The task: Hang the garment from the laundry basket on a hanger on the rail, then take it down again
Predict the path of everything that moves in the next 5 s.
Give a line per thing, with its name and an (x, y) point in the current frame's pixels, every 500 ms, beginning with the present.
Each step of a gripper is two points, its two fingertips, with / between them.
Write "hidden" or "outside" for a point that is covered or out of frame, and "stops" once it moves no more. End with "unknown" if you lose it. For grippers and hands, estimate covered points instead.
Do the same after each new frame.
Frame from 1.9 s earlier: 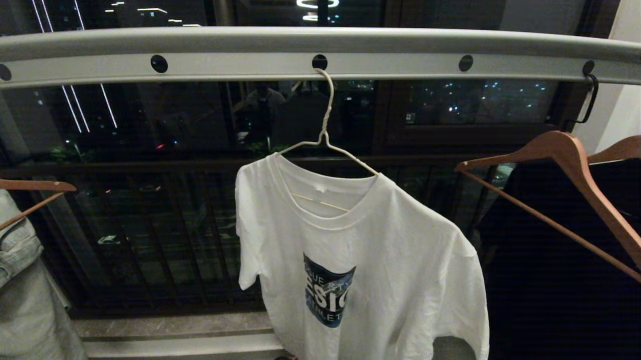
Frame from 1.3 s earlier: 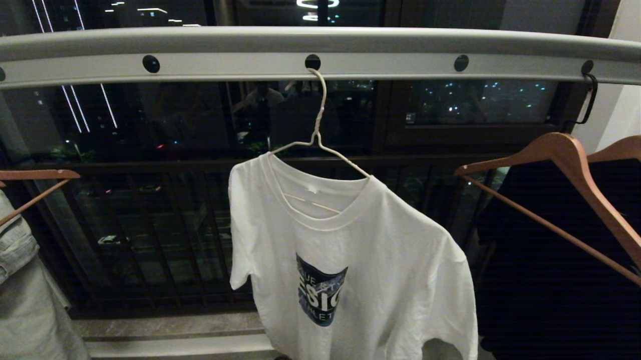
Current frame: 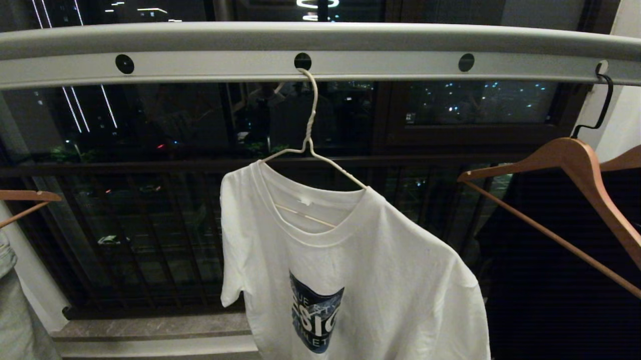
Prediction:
white wire hanger: (322, 183) (327, 179) (330, 175) (330, 174) (324, 177) (322, 181) (324, 181) (327, 178) (329, 176) stops
robot's right gripper: outside outside outside outside outside (608, 179)/(609, 178) (397, 138)/(412, 130) (303, 138)/(343, 122) (280, 131)/(327, 116) (293, 131)/(315, 123) (303, 126)/(305, 125)

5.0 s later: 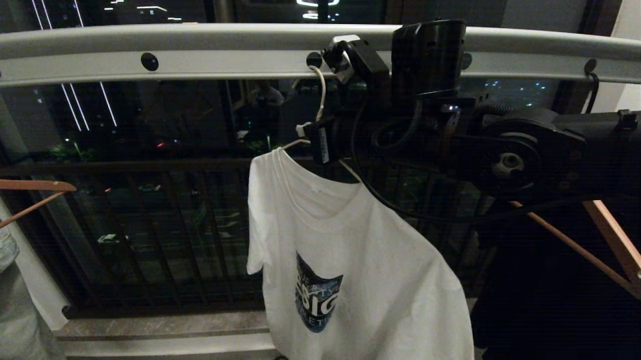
white printed T-shirt: (355, 272) (359, 269) (364, 275) (374, 275) (389, 275) (399, 284) (393, 328) (363, 321) (345, 315) (351, 311) (358, 308)
white wire hanger: (334, 175) (336, 170) (342, 177) (350, 172) (366, 161) (379, 168) (382, 250) (360, 258) (346, 257) (351, 253) (356, 249)
robot's left gripper: outside outside outside outside outside outside outside outside outside (15, 356)/(18, 357) (169, 260)/(170, 261)
robot's right gripper: (303, 126)/(305, 125) (306, 120)/(309, 119) (310, 128)/(313, 127) (313, 121)/(317, 120) (320, 102)/(324, 101) (336, 114)/(339, 113) (349, 192)/(352, 189) (327, 216)/(330, 214) (329, 220)/(331, 218) (331, 216)/(333, 214) (337, 207)/(339, 206)

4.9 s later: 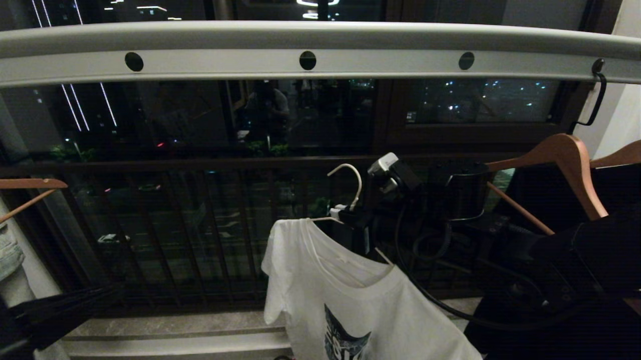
white printed T-shirt: (356, 309) (365, 304) (363, 304) (362, 306) (361, 306) (362, 304) (357, 300) (349, 296) (333, 289) (331, 283) (341, 289)
white wire hanger: (355, 250) (360, 245) (359, 246) (356, 248) (354, 249) (354, 246) (354, 241) (350, 243) (340, 239) (338, 238) (345, 237)
robot's left gripper: (124, 282)/(126, 283) (255, 248)/(257, 249) (286, 239)/(302, 246) (286, 225)/(318, 234) (277, 218)/(313, 230) (276, 221)/(306, 231) (288, 222)/(290, 222) (284, 211)/(285, 211) (270, 191)/(272, 191) (261, 189)/(263, 189) (266, 205)/(268, 205)

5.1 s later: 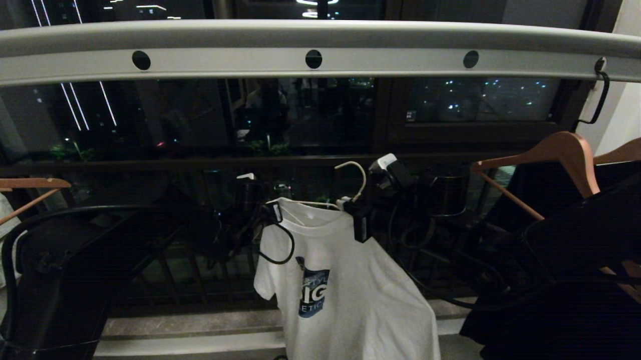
white printed T-shirt: (343, 290) (348, 294) (353, 291) (335, 285) (327, 280) (317, 278) (309, 283) (309, 295) (311, 313) (304, 319) (301, 323)
white wire hanger: (346, 237) (349, 237) (352, 234) (344, 234) (333, 237) (328, 234) (321, 226) (319, 218) (327, 212) (340, 207) (342, 205)
robot's left gripper: (268, 207)/(269, 207) (277, 216)/(279, 216) (270, 210)/(272, 210) (261, 192)/(263, 192) (256, 186)/(257, 185) (251, 183)/(252, 182) (249, 184)/(250, 183) (263, 208)/(264, 207) (275, 228)/(276, 227) (285, 235)/(286, 235) (293, 249)/(295, 248)
robot's right gripper: (340, 201)/(342, 200) (340, 200)/(342, 199) (341, 196)/(344, 195) (341, 198)/(343, 197) (333, 208)/(335, 206) (331, 210)/(333, 209) (332, 209)/(334, 208) (331, 202)/(333, 200) (336, 196)/(338, 195) (349, 187)/(351, 186) (352, 184)/(354, 184)

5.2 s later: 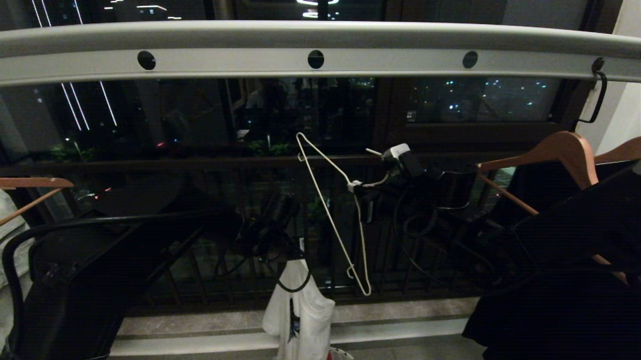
white printed T-shirt: (299, 324) (302, 348) stops
white wire hanger: (343, 205) (344, 204) (345, 204) (350, 212) (352, 234) (339, 210) (327, 177) (326, 166) (320, 160) (313, 160) (309, 161)
robot's left gripper: (295, 251)/(297, 251) (286, 258)/(306, 256) (283, 254)/(312, 251) (300, 235)/(302, 235) (292, 219)/(294, 219) (235, 182)/(237, 183) (144, 130)/(146, 130) (83, 99)/(84, 98) (58, 85)/(59, 84) (54, 82)/(54, 81) (53, 83)/(54, 82)
robot's right gripper: (352, 184)/(354, 183) (353, 183)/(355, 182) (354, 183)/(356, 182) (358, 191)/(360, 190) (360, 206)/(362, 205) (341, 154)/(344, 153) (323, 130)/(327, 128) (323, 120)/(326, 119) (318, 120)/(321, 119) (311, 119)/(314, 118) (307, 123)/(310, 121)

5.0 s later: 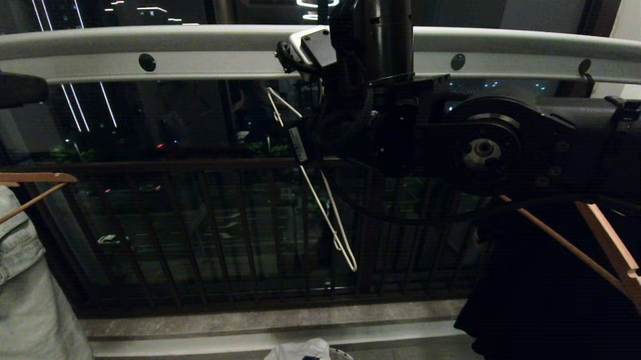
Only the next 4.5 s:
white wire hanger: (309, 161) (316, 155) (317, 156) (320, 161) (337, 188) (306, 190) (340, 190) (333, 185) (325, 180) (319, 176)
robot's left gripper: (53, 83)/(54, 82) (33, 77)/(33, 76) (28, 75)/(28, 74) (29, 76)/(29, 76) (29, 77)/(29, 76) (47, 87)/(48, 87) (118, 137)/(119, 138) (89, 219)/(91, 220) outside outside
robot's right gripper: (307, 123)/(310, 121) (315, 117)/(318, 116) (315, 120)/(318, 119) (310, 119)/(316, 116) (289, 127)/(327, 109) (289, 129)/(346, 100) (437, 176)/(474, 142) (633, 154)/(635, 153) outside outside

